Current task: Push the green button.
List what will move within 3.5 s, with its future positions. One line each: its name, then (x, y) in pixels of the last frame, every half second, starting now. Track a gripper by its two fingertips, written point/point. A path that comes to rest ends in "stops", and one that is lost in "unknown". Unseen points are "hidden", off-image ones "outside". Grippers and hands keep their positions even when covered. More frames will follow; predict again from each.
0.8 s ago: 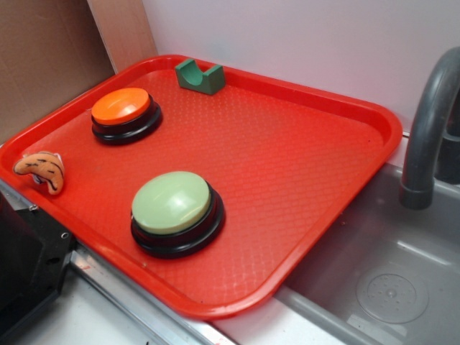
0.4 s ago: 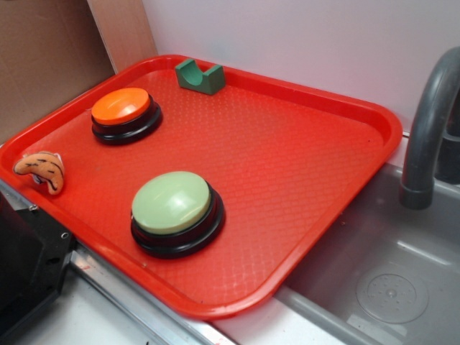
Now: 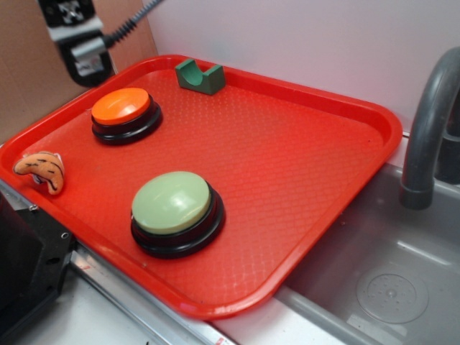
black robot gripper: (96, 82)/(88, 22) (126, 181)/(131, 117) (153, 228)/(167, 164) (155, 231)/(170, 168) (155, 215)/(169, 155) (150, 176)/(162, 119) (152, 165)/(164, 108) (147, 162)/(159, 106)

